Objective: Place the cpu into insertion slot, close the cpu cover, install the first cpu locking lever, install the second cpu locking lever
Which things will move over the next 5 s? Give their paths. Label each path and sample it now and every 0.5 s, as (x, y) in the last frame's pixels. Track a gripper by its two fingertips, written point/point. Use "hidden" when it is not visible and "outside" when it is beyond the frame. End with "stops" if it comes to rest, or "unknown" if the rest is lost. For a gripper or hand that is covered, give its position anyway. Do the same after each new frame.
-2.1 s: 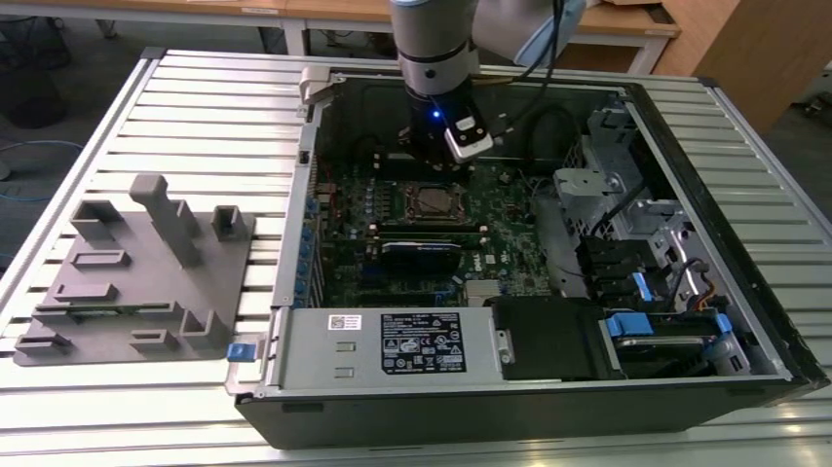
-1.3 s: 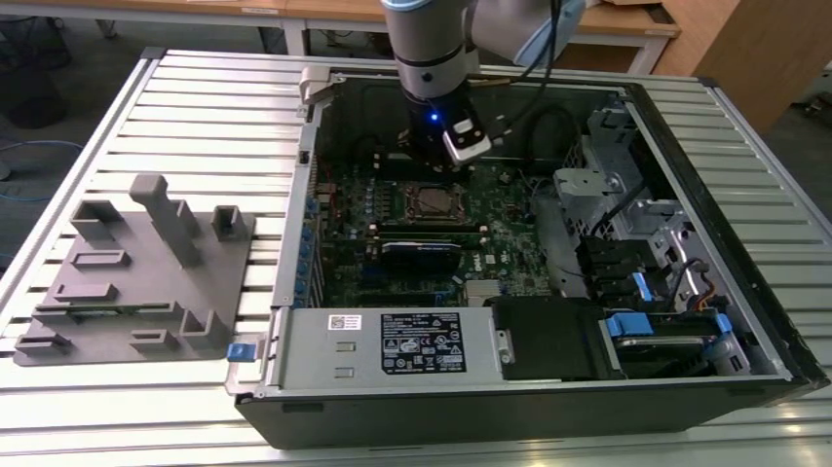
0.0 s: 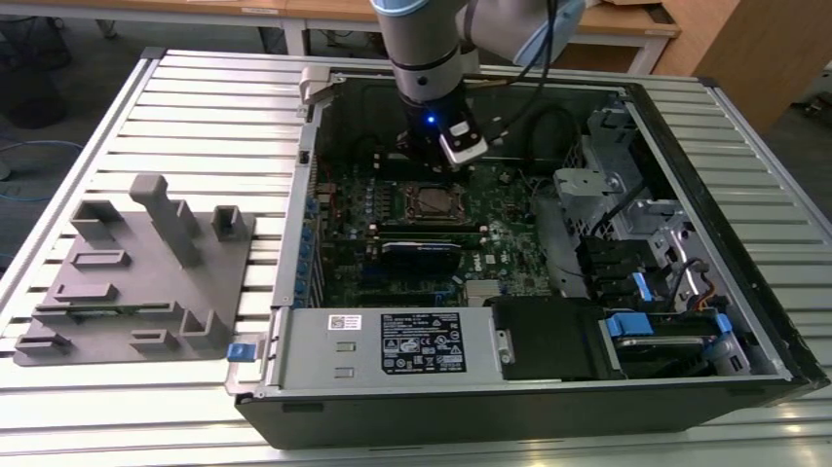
gripper: (449, 188)/(449, 188) (449, 187)/(449, 187) (449, 187)/(448, 187) (449, 186)/(449, 186) (449, 183)/(449, 183) (450, 181)/(449, 181) (451, 182)/(451, 182) (445, 184)/(444, 184) (435, 187)/(435, 187) stops

